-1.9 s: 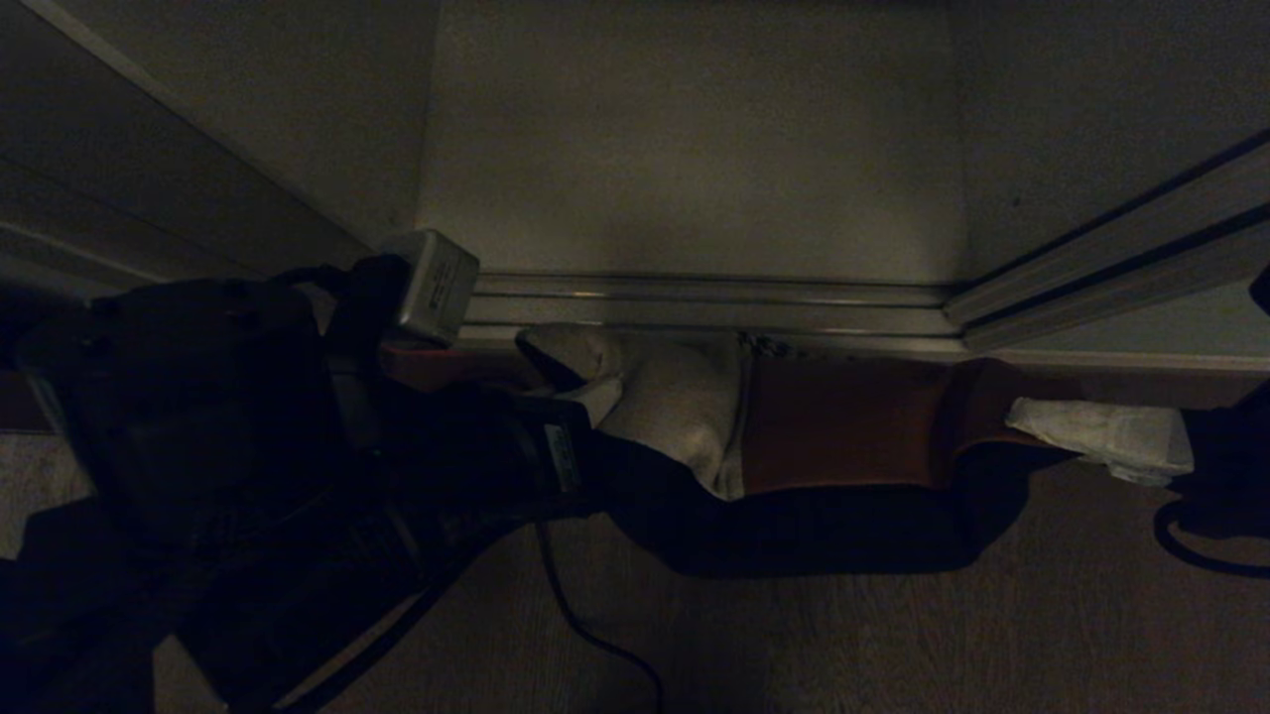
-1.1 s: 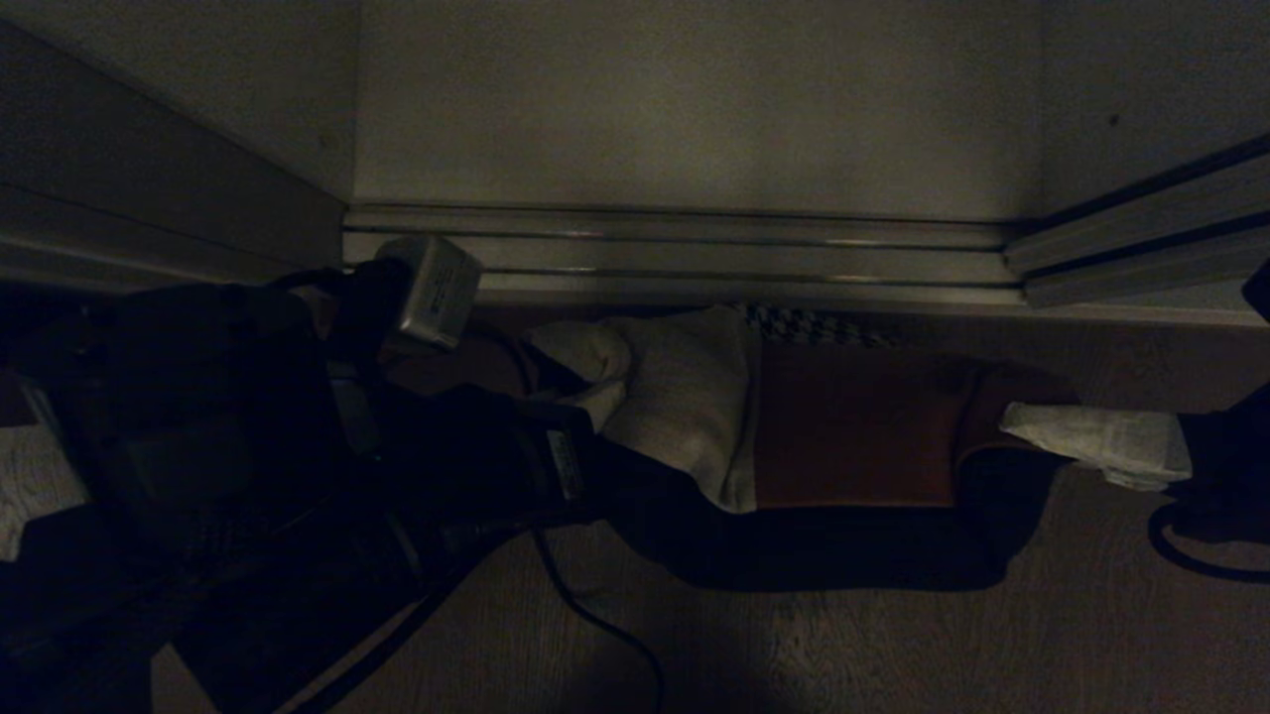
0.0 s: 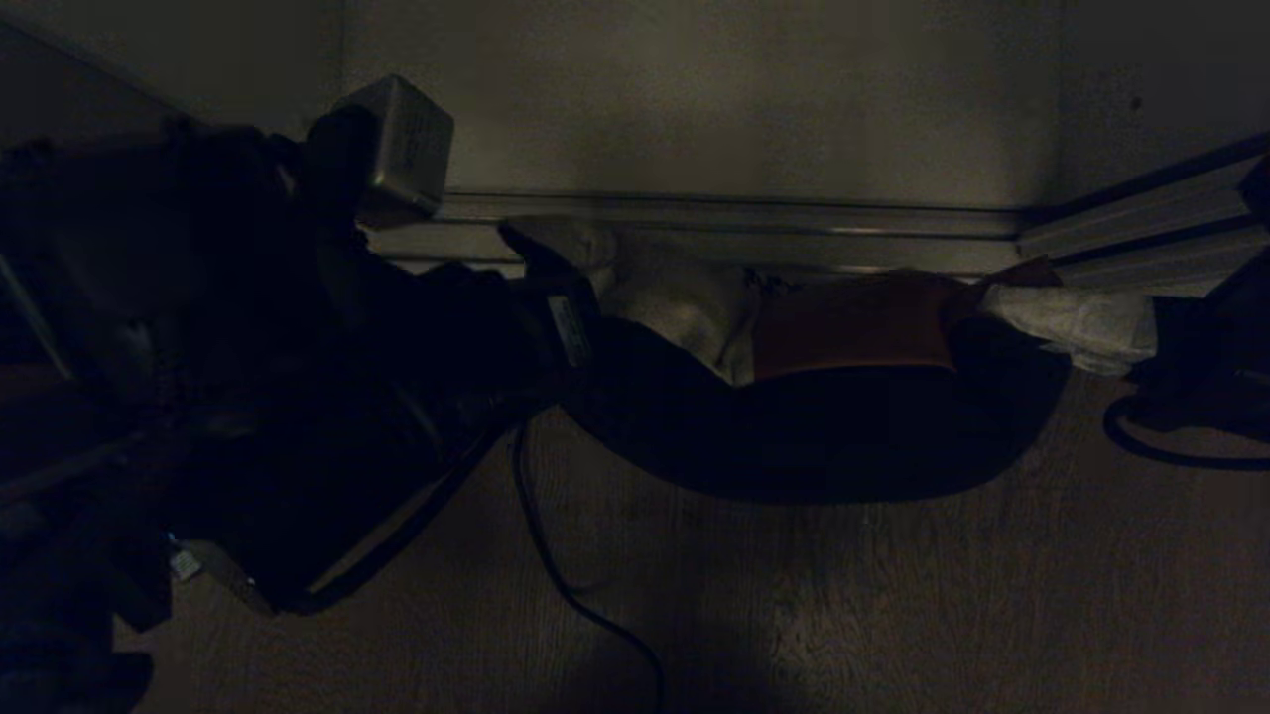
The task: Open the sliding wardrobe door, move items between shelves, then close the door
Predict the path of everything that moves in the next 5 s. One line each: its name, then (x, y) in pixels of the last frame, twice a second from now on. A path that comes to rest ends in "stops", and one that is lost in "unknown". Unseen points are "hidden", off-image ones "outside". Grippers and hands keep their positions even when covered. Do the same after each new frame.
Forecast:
dark cushion with patchwork front: (790, 377) (786, 315) (778, 244) (785, 160) (768, 196) (742, 221) (721, 220) (709, 213) (700, 212) (690, 214) (685, 212)
robot's left gripper: (561, 277) (524, 188) (493, 75) outside outside (473, 38) (441, 16) (437, 23) outside (480, 218) (550, 427)
robot's right gripper: (1046, 304) (1107, 232) (1158, 127) outside (1208, 10) (1105, 146) (1073, 109) (1044, 119) (1021, 136) (1010, 145) (1023, 113)

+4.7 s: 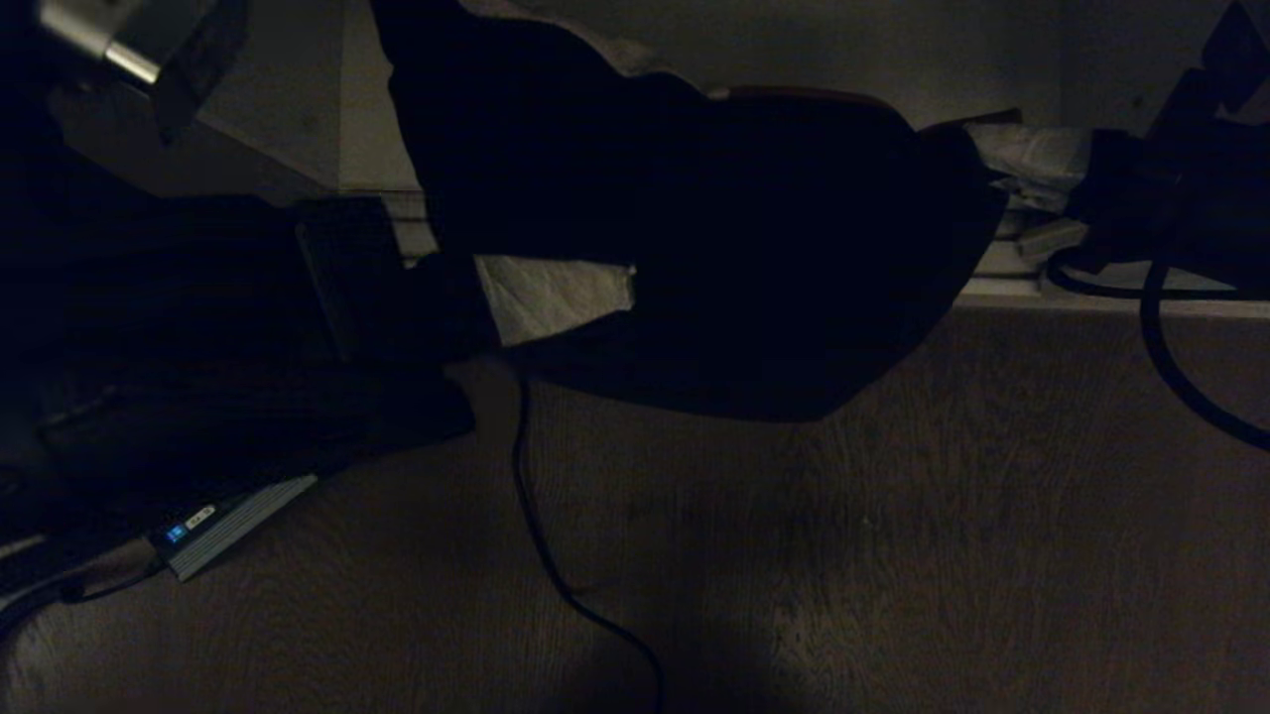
dark cushion with patchwork front: (687, 214) (685, 211) (683, 208) (694, 194) (704, 183) (696, 177) (679, 170) (677, 167) (676, 168) (673, 161) (661, 150)
robot's left gripper: (496, 275) (585, 487) (636, 420) (642, 295) (642, 235) (663, 232) (691, 358) (649, 325) (641, 282) (643, 252) (641, 214)
robot's right gripper: (1011, 138) (1026, 108) (1021, 113) (1013, 127) (1010, 142) (1017, 87) (1006, 81) (1007, 81) (997, 103) (1001, 104) (1040, 151)

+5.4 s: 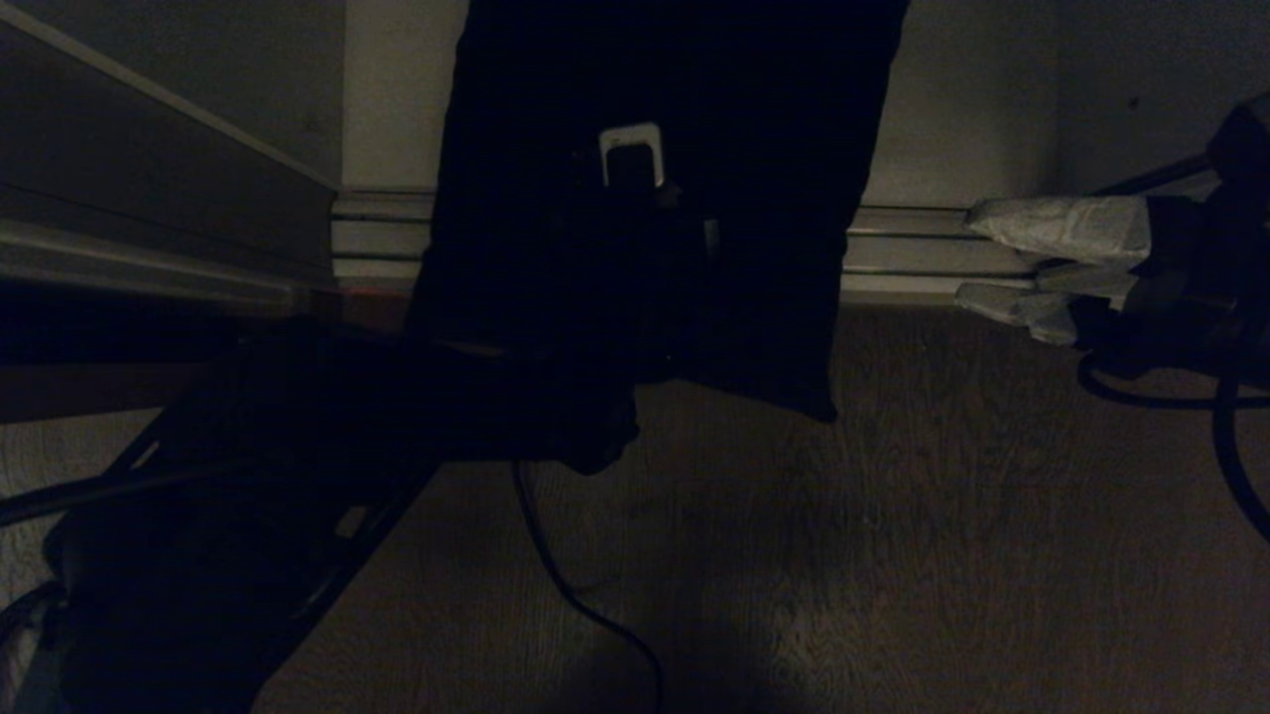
dark cushion with patchwork front: (653, 135) (640, 118) (603, 101) (603, 101) (603, 101) (603, 101) (599, 86) (590, 57) (583, 34) stops
robot's left gripper: (630, 187) (620, 153) (551, 50) (584, 125) (596, 244) (615, 357) (643, 312) (646, 234) (652, 193) (645, 221) (518, 319)
robot's right gripper: (1027, 252) (965, 330) (880, 350) (856, 349) (887, 343) (925, 335) (954, 312) (973, 298) (988, 293) (1021, 334) (1085, 419)

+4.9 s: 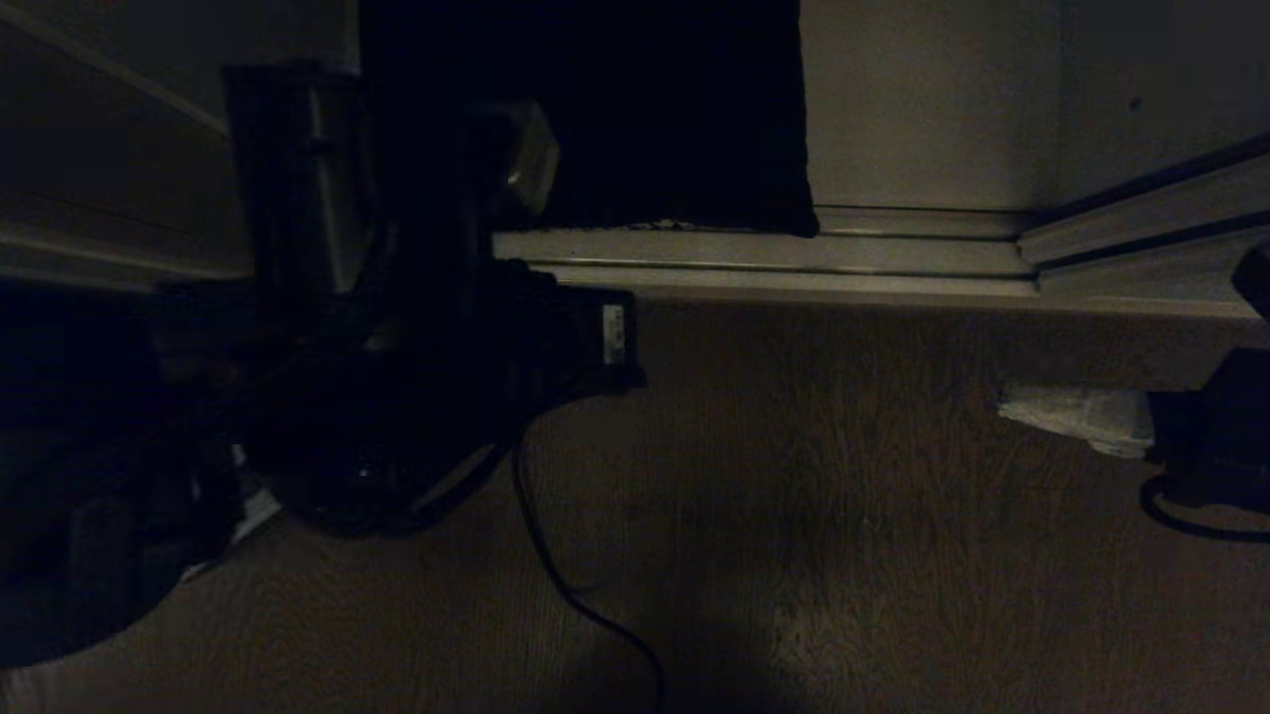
robot's left gripper: (567, 292) (381, 385) (214, 419) (57, 480) outside outside outside outside outside stops
robot's right gripper: (1065, 399) (1137, 482) (1165, 557) (1176, 566) (1173, 573) (1197, 563) (1244, 573) (1252, 596) (1267, 615) (1262, 690) outside

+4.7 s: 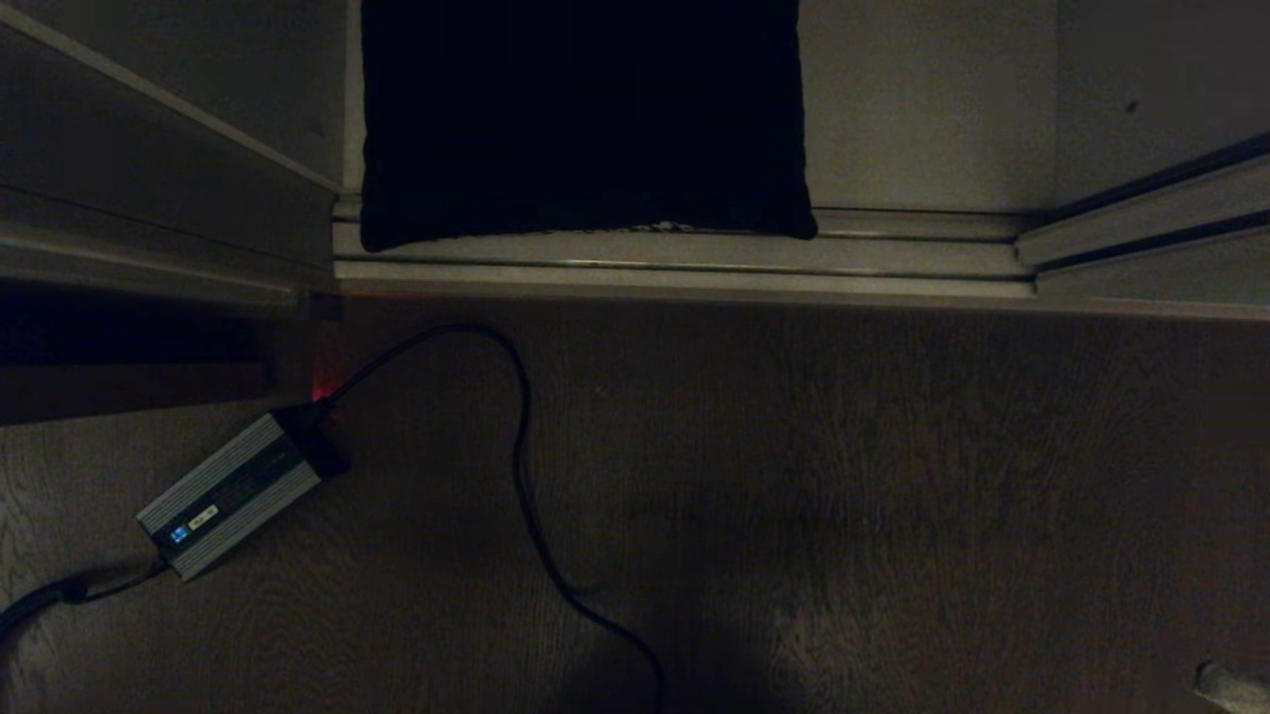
dark cushion with patchwork front: (583, 34) (583, 34) (583, 34) (583, 34) (583, 34) (583, 34) (583, 34) (583, 34) (586, 52) (594, 100) (600, 162)

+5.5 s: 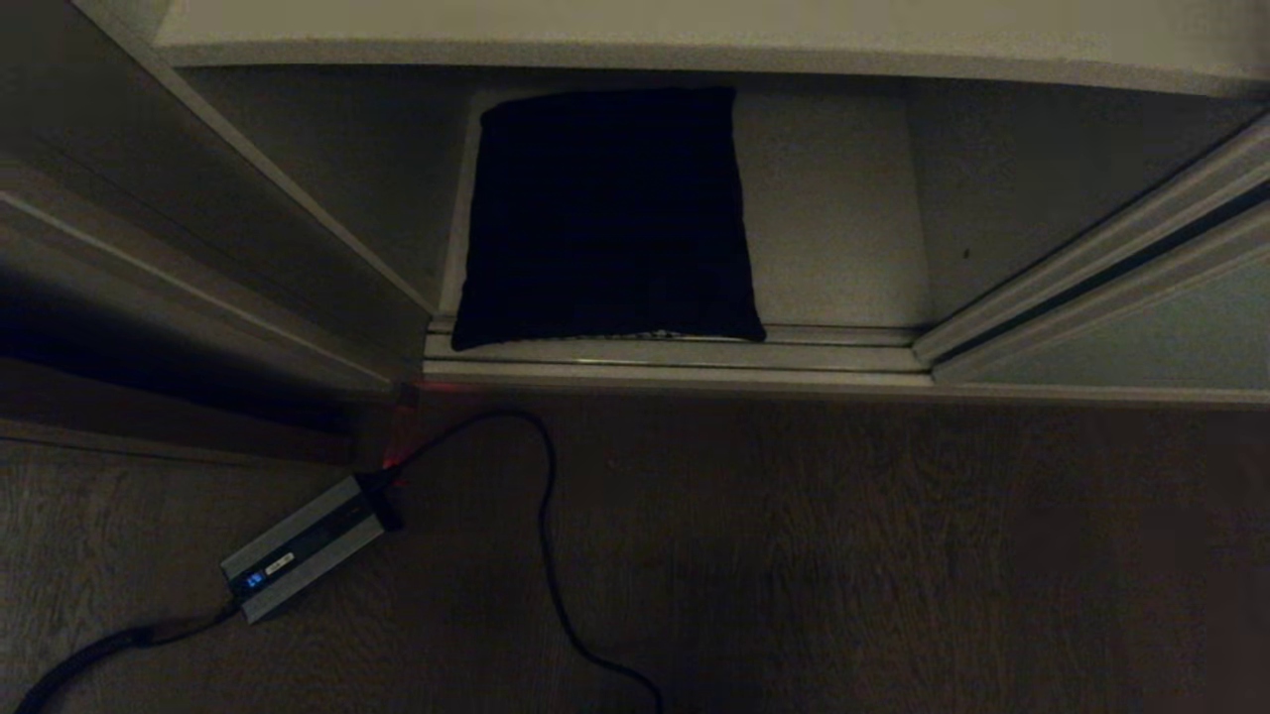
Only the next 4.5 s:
dark cushion with patchwork front: (605, 214) (611, 259) (614, 302) (617, 342) (619, 362) stops

